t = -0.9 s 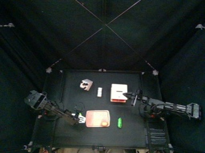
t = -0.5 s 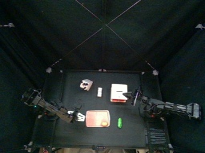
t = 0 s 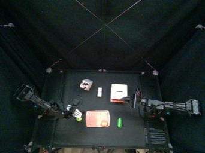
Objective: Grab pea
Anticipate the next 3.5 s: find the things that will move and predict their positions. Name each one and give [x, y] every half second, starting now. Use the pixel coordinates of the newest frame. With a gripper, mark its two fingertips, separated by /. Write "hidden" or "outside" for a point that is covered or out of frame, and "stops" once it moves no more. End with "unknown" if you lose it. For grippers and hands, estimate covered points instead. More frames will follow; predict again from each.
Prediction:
robot's left gripper: [80, 109]/[85, 113] [83, 100]/[86, 106] [85, 96]/[87, 104] [84, 97]/[86, 104] stops
robot's right gripper: [122, 100]/[122, 100] [119, 102]/[119, 102] [114, 108]/[114, 108] [118, 116]/[118, 116] [124, 121]/[125, 121] [120, 122]/[123, 121] [118, 123]/[123, 121] [116, 123]/[121, 122]

